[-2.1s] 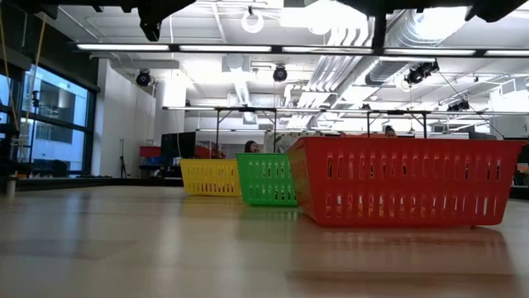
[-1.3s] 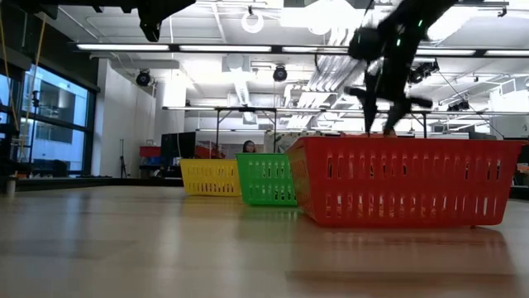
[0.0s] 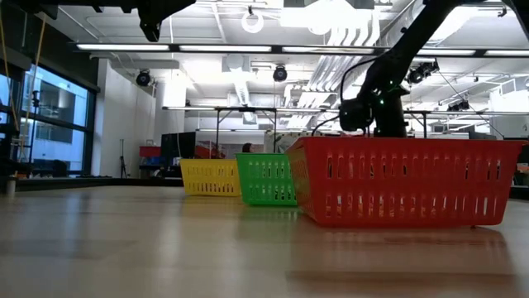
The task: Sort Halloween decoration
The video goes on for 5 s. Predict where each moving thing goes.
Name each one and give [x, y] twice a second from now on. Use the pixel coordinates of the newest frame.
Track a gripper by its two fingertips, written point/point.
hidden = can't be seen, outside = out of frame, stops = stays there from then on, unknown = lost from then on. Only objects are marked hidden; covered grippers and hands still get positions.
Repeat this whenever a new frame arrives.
robot's left gripper: outside outside outside outside [197, 2]/outside [197, 3]/outside [196, 11]/outside stops
robot's right gripper: [393, 192]/[409, 189] [397, 195]/[402, 194] [386, 171]/[386, 171] [333, 67]/[333, 67] outside outside outside outside outside outside outside

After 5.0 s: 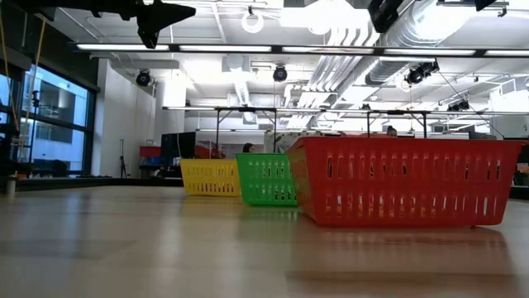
small orange Halloween decoration: hidden [395, 18] [395, 132] hidden hidden hidden hidden hidden hidden hidden hidden
robot's left gripper: [196, 11]/outside [196, 11]/outside [196, 11]/outside [196, 11]/outside [196, 11]/outside [196, 11]/outside [197, 4]/outside [197, 4]/outside outside [158, 14]/[158, 13] [151, 47]/[151, 47]
robot's right gripper: outside outside [383, 114]/[383, 114] [379, 120]/[371, 132] [433, 65]/[406, 94] [355, 39]/[348, 61] outside outside outside [419, 10]/[419, 10] [435, 20]/[435, 20]

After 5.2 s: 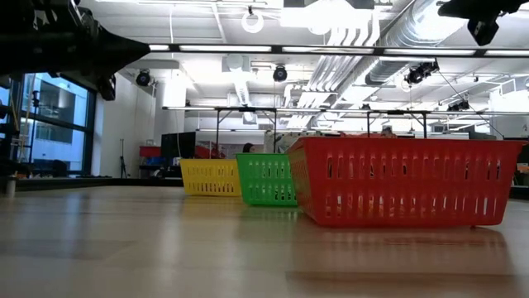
robot's right gripper: [438, 16]/[438, 16] outside outside outside outside [431, 3]/[431, 3] [443, 1]/[443, 1] [418, 29]/[418, 29] [420, 39]/[420, 39] [414, 85]/[414, 85] [416, 71]/[416, 71]

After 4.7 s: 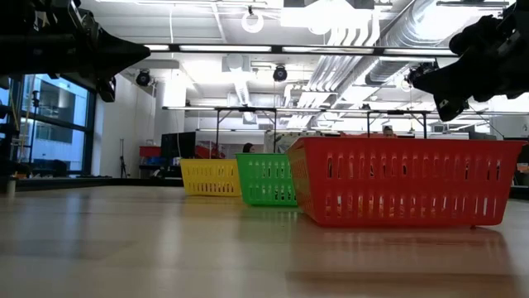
robot's left gripper: [152, 53]/[152, 53] [143, 61]/[143, 61] [142, 75]/[142, 75] stops
robot's right gripper: [414, 85]/[414, 85] [416, 72]/[416, 72] stops

